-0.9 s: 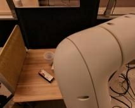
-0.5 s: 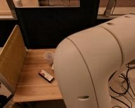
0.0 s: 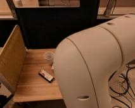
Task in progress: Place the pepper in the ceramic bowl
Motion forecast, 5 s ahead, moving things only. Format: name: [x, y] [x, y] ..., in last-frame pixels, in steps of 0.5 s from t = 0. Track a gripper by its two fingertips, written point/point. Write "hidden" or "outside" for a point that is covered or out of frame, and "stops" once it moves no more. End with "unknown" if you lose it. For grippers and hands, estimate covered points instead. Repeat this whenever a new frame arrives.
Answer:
robot's right gripper: [62, 66]/[72, 61] [62, 66]/[72, 61] [62, 66]/[73, 61] [69, 64]/[80, 60] [69, 69]/[81, 65] [67, 74]/[78, 67] [66, 75]/[76, 68] [68, 75]/[78, 69] [67, 80]/[77, 74] [66, 81]/[76, 76] [70, 78]/[77, 75]

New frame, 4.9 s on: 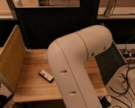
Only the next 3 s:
robot's right gripper: [69, 79]/[77, 75] [73, 77]/[75, 76] [73, 75]/[74, 75] [78, 69]/[79, 69] [72, 63]/[73, 63] [67, 59]/[68, 59] [66, 56]/[67, 56]

